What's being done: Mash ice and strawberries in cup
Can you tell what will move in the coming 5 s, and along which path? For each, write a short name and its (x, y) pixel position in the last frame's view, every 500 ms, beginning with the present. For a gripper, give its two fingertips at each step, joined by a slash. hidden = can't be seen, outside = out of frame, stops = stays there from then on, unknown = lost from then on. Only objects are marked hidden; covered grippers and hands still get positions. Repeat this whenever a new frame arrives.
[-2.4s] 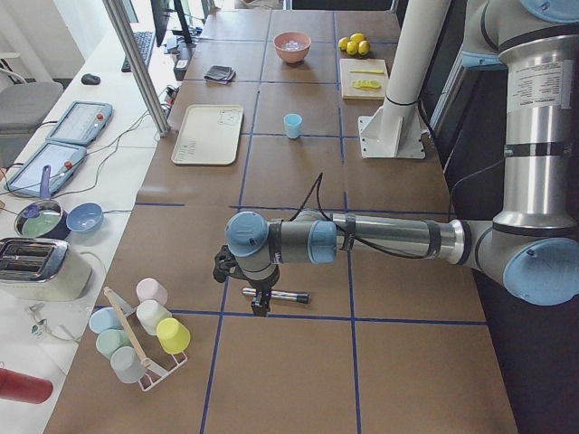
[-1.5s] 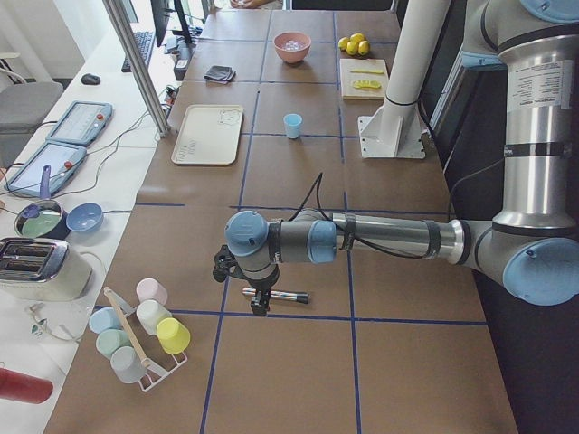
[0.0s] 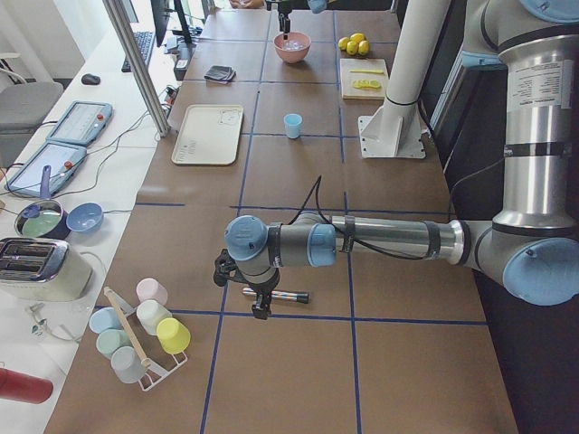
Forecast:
clear ice cube: (289, 45) (289, 45) (289, 45) (289, 45) (288, 45) (288, 43) (286, 46) (280, 53) (281, 70) (287, 98) (292, 118)
robot's right gripper: (285, 42)/(281, 35) (286, 47)/(283, 40) (287, 48)/(284, 43) (288, 49)/(286, 44) (289, 50)/(287, 46) (288, 49)/(287, 47) (284, 41)/(283, 39) (277, 52)/(276, 50) (282, 86)/(281, 84) (289, 114)/(289, 111) (292, 121)/(292, 115)

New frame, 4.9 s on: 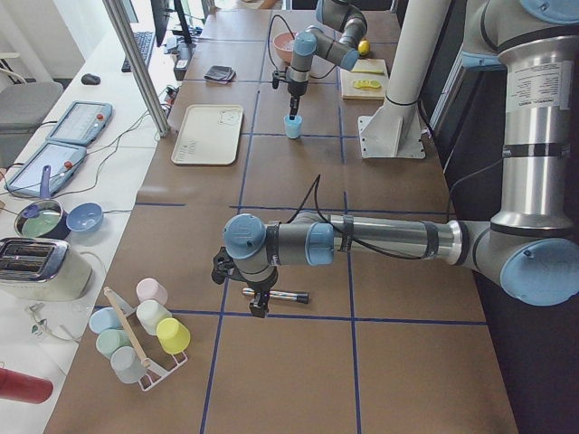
robot's right gripper: (292, 120)/(292, 116) (293, 122)/(293, 110) (293, 121)/(293, 109) (290, 118)/(290, 106) (289, 116)/(290, 104) (288, 115)/(289, 103) (284, 112)/(285, 100) (283, 101)/(284, 90) (276, 69)/(276, 59) (282, 38)/(281, 29) (295, 31)/(293, 23)

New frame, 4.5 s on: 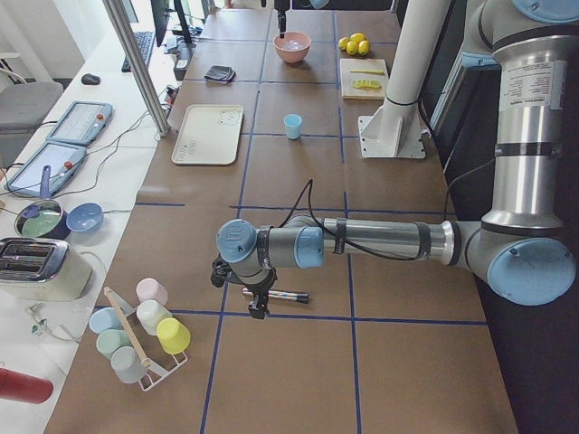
clear ice cube: (296, 46) (296, 46) (296, 46) (296, 46) (296, 46) (296, 46) (297, 45) (298, 44) (293, 40) (288, 48) (284, 80)
robot's right gripper: (281, 40)/(280, 31) (294, 31)/(293, 23) (296, 39)/(296, 32) (297, 47)/(297, 40) (296, 48)/(296, 42) (296, 49)/(295, 44) (297, 48)/(297, 43) (297, 46)/(297, 44) (295, 38)/(295, 36) (284, 47)/(283, 45) (284, 80)/(284, 77)

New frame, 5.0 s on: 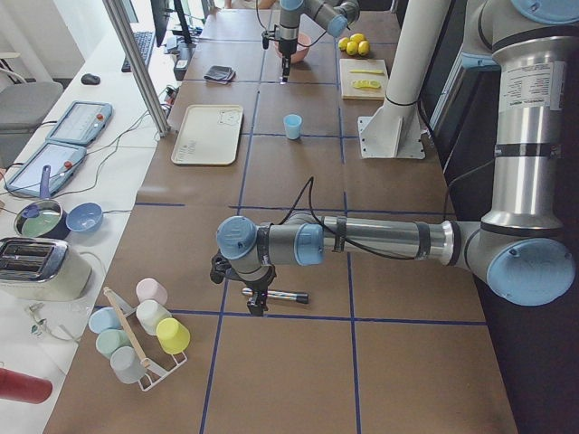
clear ice cube: (284, 81) (289, 99) (292, 110) hidden hidden hidden hidden hidden hidden hidden hidden
robot's right gripper: (285, 81)/(285, 79) (291, 108)/(291, 105) (294, 113)/(294, 109) (295, 118)/(295, 105) (283, 101)/(284, 88) (280, 57)/(278, 45) (287, 40)/(284, 30) (289, 45)/(286, 36) (290, 46)/(287, 37) stops

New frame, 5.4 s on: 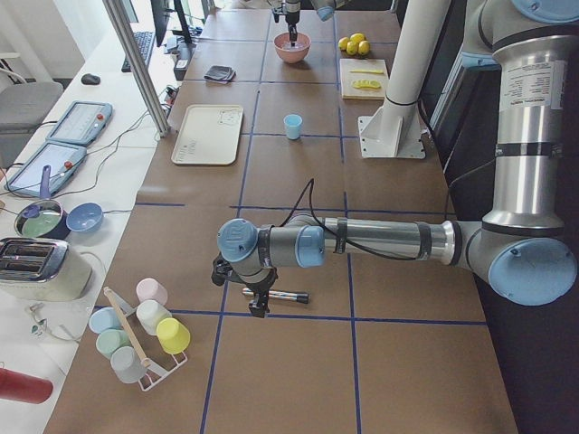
clear ice cube: (293, 45) (293, 44) (295, 36) (293, 53) (289, 77) (288, 98) (292, 110) (293, 116) hidden hidden hidden
robot's left gripper: (266, 310)/(274, 279) (266, 309)/(274, 279) (266, 310)/(274, 279) (266, 309)/(274, 279) (265, 308)/(273, 277) (265, 308)/(273, 277) (265, 308)/(274, 278) (265, 308)/(273, 277) (263, 304)/(272, 274) (261, 304)/(270, 273) (246, 294)/(259, 265)
robot's right gripper: (293, 47)/(291, 42) (292, 46)/(291, 44) (294, 40)/(293, 38) (288, 36)/(287, 33) (283, 71)/(283, 69) (290, 106)/(291, 103) (294, 115)/(295, 112) (293, 118)/(296, 108) (281, 106)/(284, 95) (262, 65)/(263, 55) (267, 24)/(263, 16)

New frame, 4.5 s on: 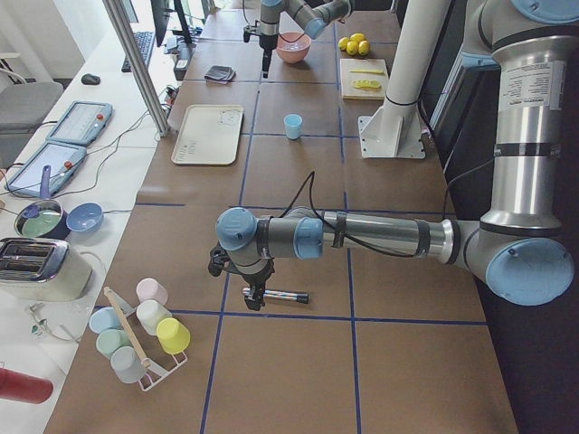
red strawberry: hidden hidden hidden hidden hidden (289, 238) (289, 238) (289, 238) (287, 234) (281, 212) (275, 190)
robot's left gripper: (261, 304)/(270, 273) (247, 295)/(260, 266) (235, 287)/(249, 259) (229, 272)/(243, 246) (247, 255)/(255, 231) (269, 244)/(273, 222) (280, 246)/(284, 225) (283, 247)/(287, 227) (285, 242)/(286, 235) (281, 233)/(283, 226) (271, 195)/(272, 189)
robot's right gripper: (263, 69)/(264, 58) (266, 27)/(263, 18) (289, 6)/outside (301, 3)/outside stops

